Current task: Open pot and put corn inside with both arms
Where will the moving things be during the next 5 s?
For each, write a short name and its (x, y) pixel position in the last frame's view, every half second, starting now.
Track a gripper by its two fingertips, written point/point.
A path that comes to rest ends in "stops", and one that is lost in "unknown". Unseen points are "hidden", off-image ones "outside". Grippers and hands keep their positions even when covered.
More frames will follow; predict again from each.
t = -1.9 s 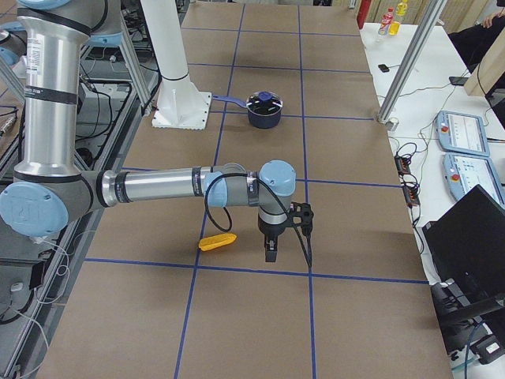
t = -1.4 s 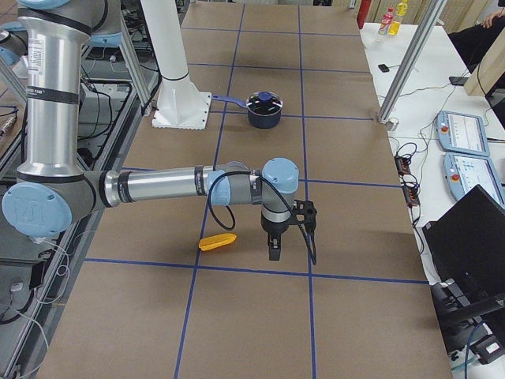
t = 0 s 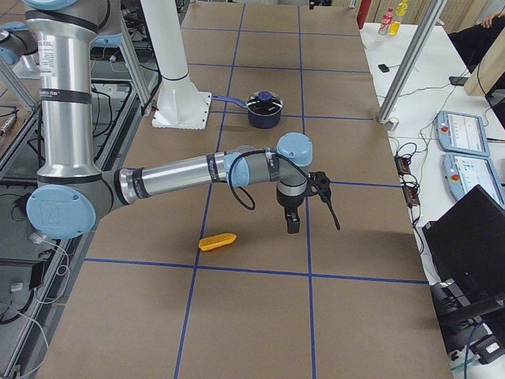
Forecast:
robot's left gripper: (310, 6)/(310, 13) (305, 28)/(306, 36) (305, 41)/(307, 49) (302, 52)/(303, 61) (297, 57)/(297, 67) stops
robot's right gripper: (284, 206)/(290, 230) (269, 203)/(275, 226) (249, 205)/(257, 227) (231, 212)/(240, 233) (217, 221)/(226, 241) (211, 225)/(221, 245) (207, 231)/(216, 250) (204, 237)/(214, 256) (204, 242)/(213, 259) (204, 238)/(214, 253) (204, 241)/(210, 251)

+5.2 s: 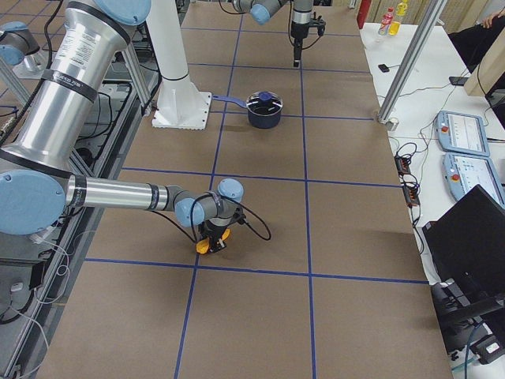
yellow corn cob: (213, 241) (215, 237) (222, 229) (235, 212) (248, 196) (252, 188) (255, 182) (258, 175) (259, 174) (259, 174) (261, 164)
robot's left gripper: (295, 57)/(295, 67) (295, 57)/(295, 67) (292, 59)/(292, 69) (279, 70)/(277, 80) (268, 79)/(264, 90) (264, 87)/(260, 97) (265, 90)/(261, 100) (266, 92)/(261, 102) stops
robot's right gripper: (203, 243)/(209, 251) (204, 241)/(209, 249) (210, 232)/(216, 240) (224, 215)/(230, 223) (238, 199)/(243, 207) (248, 180)/(253, 188) (249, 177)/(254, 185) stops

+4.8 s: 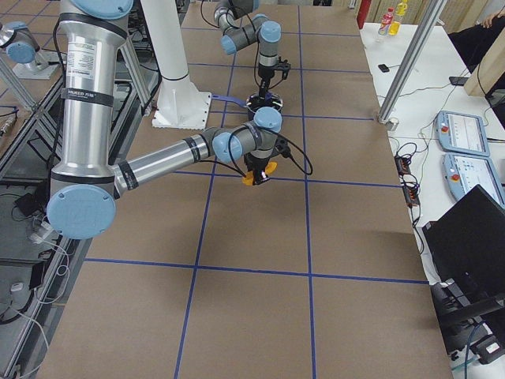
yellow corn cob: (260, 174) (262, 147) (265, 120) (266, 108) (265, 110) (264, 112) stops
glass lid with blue knob: (264, 102) (274, 90) (283, 78) (289, 67) (291, 58) (290, 51) (283, 48) (279, 49) (277, 53) hidden hidden
robot's left gripper: (265, 95)/(262, 102) (268, 90)/(265, 97) (281, 74)/(278, 80) (291, 56)/(287, 62) (293, 47)/(289, 52) (292, 41)/(288, 46) (284, 40)/(280, 44) (279, 39)/(275, 43) (277, 43)/(273, 47) (278, 44)/(273, 48) (281, 37)/(276, 42)
robot's right gripper: (250, 175)/(255, 183) (256, 161)/(261, 169) (258, 121)/(262, 128) (258, 99)/(261, 105) (257, 90)/(260, 96) (255, 82)/(261, 95) (257, 78)/(263, 93) (258, 78)/(265, 92) (258, 79)/(265, 94) stops

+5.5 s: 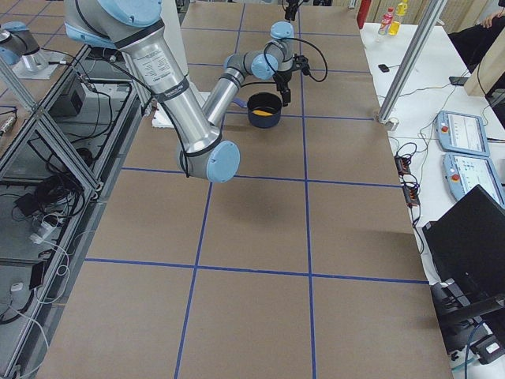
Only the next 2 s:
robot's left gripper: (292, 17)/(287, 23) outside/(288, 5) outside/(286, 1) stops
robot's right gripper: (281, 94)/(287, 108) (293, 130)/(299, 145) (293, 149)/(296, 166) (286, 185)/(288, 207) (274, 214)/(275, 238)

